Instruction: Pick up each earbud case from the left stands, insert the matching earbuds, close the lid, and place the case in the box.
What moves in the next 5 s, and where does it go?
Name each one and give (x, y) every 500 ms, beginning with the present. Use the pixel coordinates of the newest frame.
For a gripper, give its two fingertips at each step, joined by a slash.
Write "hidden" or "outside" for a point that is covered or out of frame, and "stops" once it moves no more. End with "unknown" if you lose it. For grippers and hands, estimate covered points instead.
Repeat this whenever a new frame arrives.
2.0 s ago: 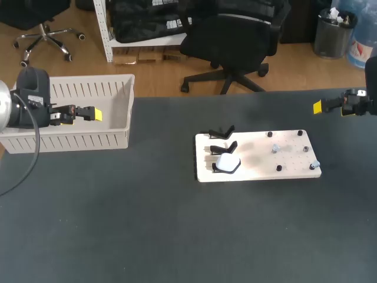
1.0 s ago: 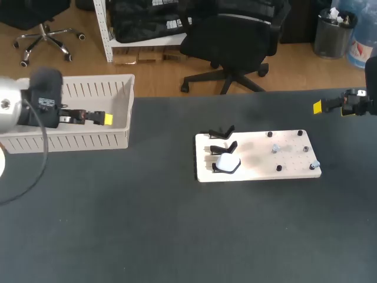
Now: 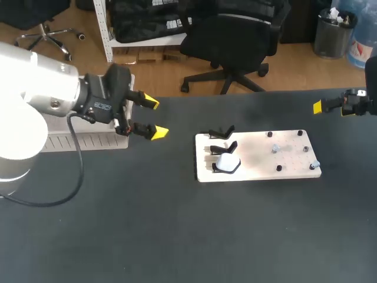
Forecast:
robot's left gripper: (156, 105)/(165, 131) (181, 120)/(184, 147) (195, 133)/(196, 158) (204, 144)/(204, 165) (212, 154)/(213, 166) (217, 155)/(218, 168) (221, 157)/(222, 169) (224, 158)/(224, 170) (226, 159)/(227, 170) (226, 160)/(227, 168) (225, 157)/(225, 164)

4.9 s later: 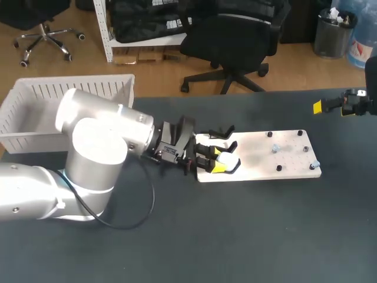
light blue earbud case: (227, 162) (222, 140) (213, 133) (214, 133) (225, 131) (238, 137) stops
robot's left gripper: (225, 160)/(226, 166) (222, 138)/(222, 146) (213, 132)/(214, 139) (214, 132)/(214, 139) (225, 130)/(226, 138) (239, 135)/(238, 143) stops
robot's right gripper: (317, 110)/(343, 113) (317, 110)/(343, 113) (317, 110)/(343, 113) (317, 110)/(343, 113) (304, 118)/(329, 116) (289, 139)/(313, 132) (266, 149)/(291, 138) (248, 151)/(275, 141) (238, 149)/(265, 140) (238, 144)/(266, 137) (241, 128)/(269, 122)

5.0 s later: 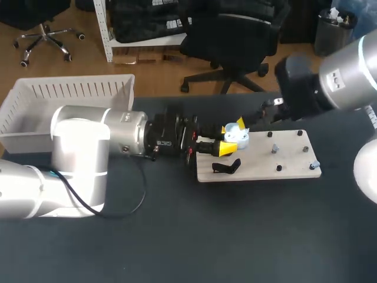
light blue earbud: (315, 165) (315, 165) hidden (315, 165) (315, 165) hidden hidden hidden hidden hidden (278, 133)
robot's right gripper: (241, 128)/(269, 122) (301, 137)/(332, 128) (316, 167)/(347, 150) (309, 169)/(336, 155) (312, 168)/(328, 160) (313, 169)/(325, 163) (315, 167)/(322, 164) (316, 168)/(321, 165) (315, 167)/(321, 165) (315, 153)/(321, 151) (292, 137)/(300, 135)

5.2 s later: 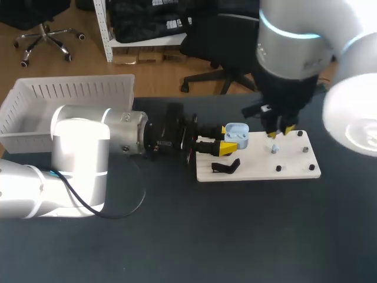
light blue earbud: (278, 133) (257, 134) (249, 128) (250, 125) (247, 126) (242, 130) (237, 131) (238, 130) (238, 131) (238, 132) (238, 135)
robot's right gripper: (277, 134)/(285, 132) (256, 138)/(264, 135) (245, 129)/(253, 128) (249, 126)/(256, 127) (252, 127)/(259, 129) (243, 130)/(249, 132) (239, 131)/(245, 134) (240, 130)/(246, 133) (239, 132)/(245, 135) (239, 133)/(245, 135) (240, 136)/(245, 138)

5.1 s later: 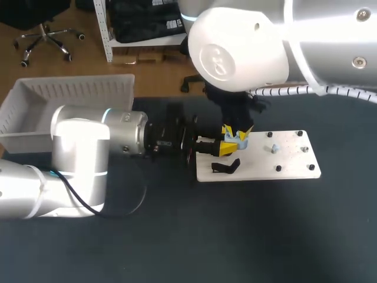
robot's right gripper: (239, 137)/(245, 139) (233, 135)/(245, 140) (233, 128)/(256, 138) (232, 137)/(267, 153) (238, 138)/(273, 154) (239, 116)/(277, 132) (268, 110)/(295, 118) (280, 112)/(299, 117) (279, 137)/(297, 139) (273, 144)/(289, 146) (271, 147)/(286, 148)

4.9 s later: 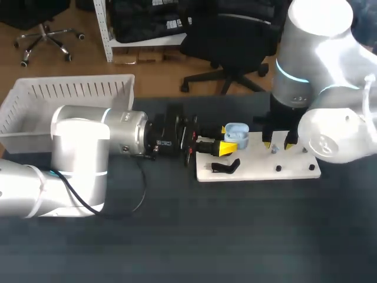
light blue earbud: (275, 148) (275, 148) (275, 148) (275, 148) (275, 148) (279, 142) (287, 127) (291, 112) (264, 116) (237, 120) (230, 128)
robot's right gripper: (271, 147)/(286, 148) (273, 148)/(286, 149) (274, 149)/(286, 151) (273, 150)/(284, 151) (274, 150)/(282, 151) (275, 146)/(281, 147) (290, 131)/(297, 132) (288, 111)/(295, 112) (243, 126)/(251, 126) (236, 122)/(244, 122) (229, 131)/(236, 128)

